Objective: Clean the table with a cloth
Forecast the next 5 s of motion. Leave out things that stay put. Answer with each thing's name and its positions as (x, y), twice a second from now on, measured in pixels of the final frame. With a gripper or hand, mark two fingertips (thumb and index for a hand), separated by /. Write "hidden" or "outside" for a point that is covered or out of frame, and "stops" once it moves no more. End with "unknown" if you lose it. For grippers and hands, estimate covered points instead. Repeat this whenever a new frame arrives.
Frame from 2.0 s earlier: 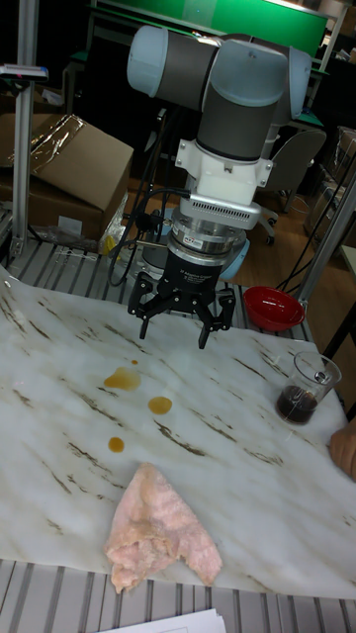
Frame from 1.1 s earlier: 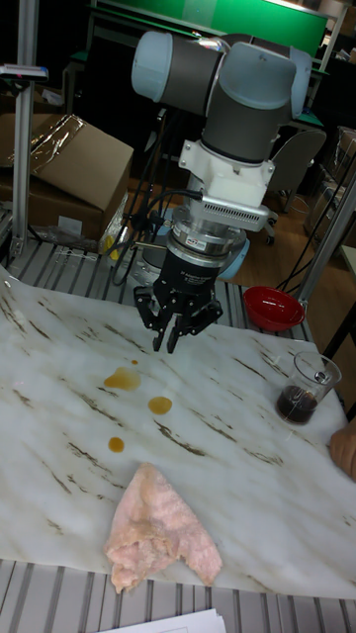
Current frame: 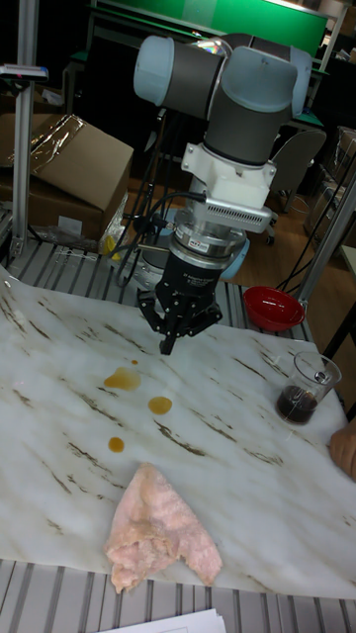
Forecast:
pink cloth: (159, 533) (159, 533) (159, 533) (159, 533) (159, 533) (159, 533) (159, 533) (159, 533) (158, 535) (153, 538) (142, 522)
black two-finger gripper: (163, 353)/(168, 354) (166, 355)/(171, 357) (165, 376)/(174, 377) (162, 407)/(177, 408) (158, 438)/(177, 439) (149, 467)/(172, 466) (139, 497)/(173, 494) (130, 528)/(175, 522) (121, 535)/(174, 524) (137, 535)/(158, 532) (133, 517)/(147, 516)

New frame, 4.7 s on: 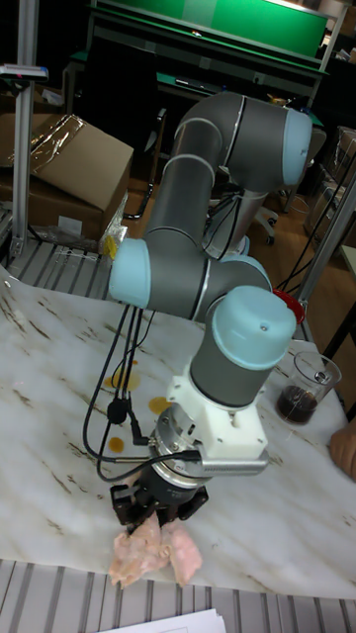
pink cloth: (152, 538) (135, 511) (124, 492) (118, 477) (111, 462) (124, 459) (141, 460) (152, 461) (164, 462) (153, 458) (145, 450)
black two-finger gripper: (141, 535)/(155, 533) (128, 505)/(141, 505) (121, 484)/(132, 484) (116, 469)/(127, 470) (111, 454)/(122, 455) (124, 451)/(135, 452) (140, 451)/(151, 452) (150, 452)/(161, 453) (161, 452)/(171, 453) (150, 449)/(161, 450) (142, 441)/(153, 442)
human hand: (354, 477)/(342, 466) (354, 477)/(342, 466) (354, 477)/(342, 466) (354, 477)/(342, 466) (354, 477)/(342, 466) (354, 477)/(342, 466) (354, 477)/(342, 466) outside outside outside (325, 367)/(318, 377)

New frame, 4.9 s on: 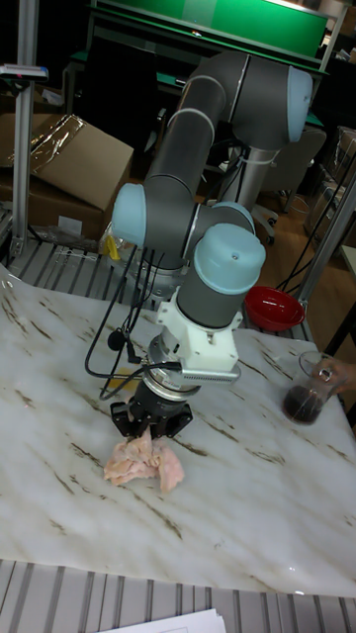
pink cloth: (144, 455) (149, 431) (155, 407) (161, 405) (162, 408) (153, 409) (144, 410) (141, 400) (136, 387) (121, 375) (118, 369)
black two-finger gripper: (141, 446)/(152, 447) (146, 424)/(156, 425) (151, 402)/(161, 403) (157, 400)/(166, 401) (158, 402)/(167, 403) (148, 402)/(158, 403) (139, 402)/(149, 403) (137, 392)/(147, 393) (134, 380)/(143, 381) (117, 368)/(126, 370) (112, 361)/(122, 363)

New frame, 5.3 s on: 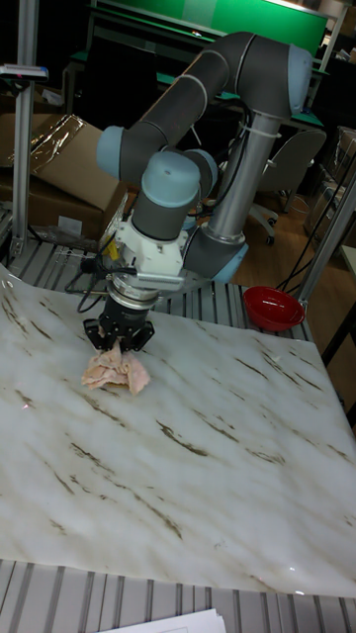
pink cloth: (116, 366) (118, 369) (119, 372) (136, 373) (156, 374) (174, 374) (169, 374) (151, 366) (133, 357) (116, 348) (115, 348)
glass mug with dark liquid: hidden hidden hidden hidden hidden (268, 443) (224, 429) (211, 418) (199, 406) (187, 395) (187, 395)
black two-finger gripper: (111, 359)/(120, 360) (112, 364)/(122, 364) (114, 369)/(123, 368) (131, 368)/(140, 367) (152, 367)/(162, 368) (172, 367)/(181, 369) (167, 367)/(176, 369) (149, 357)/(158, 359) (131, 347)/(140, 349) (113, 338)/(122, 340) (112, 337)/(122, 339)
human hand: outside outside outside outside outside (284, 407)/(278, 422) (251, 400)/(244, 412) (239, 392)/(233, 398) (226, 384)/(222, 385) (214, 375)/(211, 372) (212, 375)/(210, 370)

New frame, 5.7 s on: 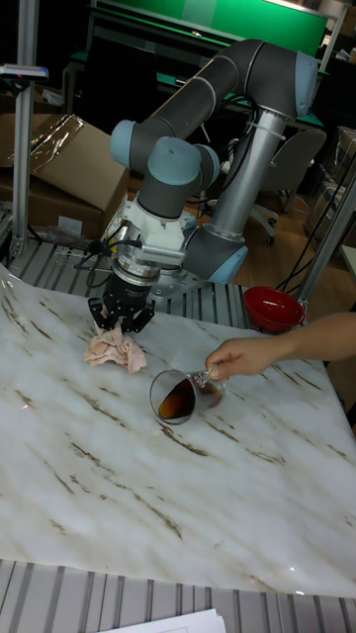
pink cloth: (114, 347) (114, 347) (114, 348) (114, 350) (113, 353) (117, 355) (123, 362) (124, 371) (130, 387) (142, 412) (154, 437)
black two-finger gripper: (111, 337)/(121, 339) (111, 337)/(121, 339) (111, 338)/(121, 340) (110, 340)/(120, 342) (109, 343)/(119, 345) (114, 345)/(124, 347) (120, 353)/(130, 355) (121, 364)/(130, 365) (126, 380)/(136, 381) (138, 405)/(148, 405) (150, 429)/(160, 429)

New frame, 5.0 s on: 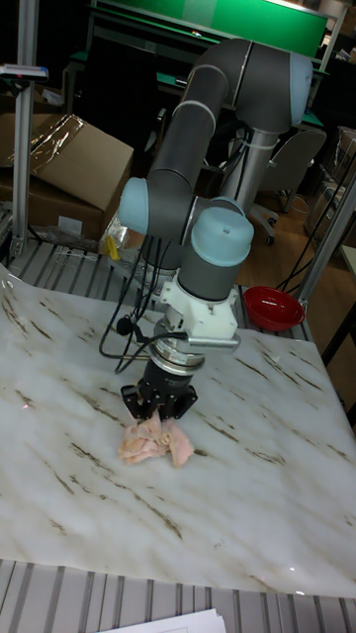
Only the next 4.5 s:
pink cloth: (154, 437) (177, 439) (205, 442) (196, 443) (163, 441) (137, 435) (141, 408) (142, 393) (138, 393) (134, 393)
black two-finger gripper: (150, 429)/(160, 429) (172, 432)/(182, 432) (199, 436)/(209, 435) (190, 436)/(200, 435) (155, 434)/(165, 434) (129, 424)/(141, 425) (132, 381)/(154, 385) (138, 355)/(166, 360) (158, 351)/(184, 355) (178, 347)/(202, 351)
human hand: outside outside (330, 439)/(324, 439) (330, 440)/(324, 440) (330, 440)/(324, 440) (330, 440)/(324, 440) (329, 440)/(324, 440) (331, 440)/(326, 440) (341, 442)/(336, 438) (351, 443)/(346, 437)

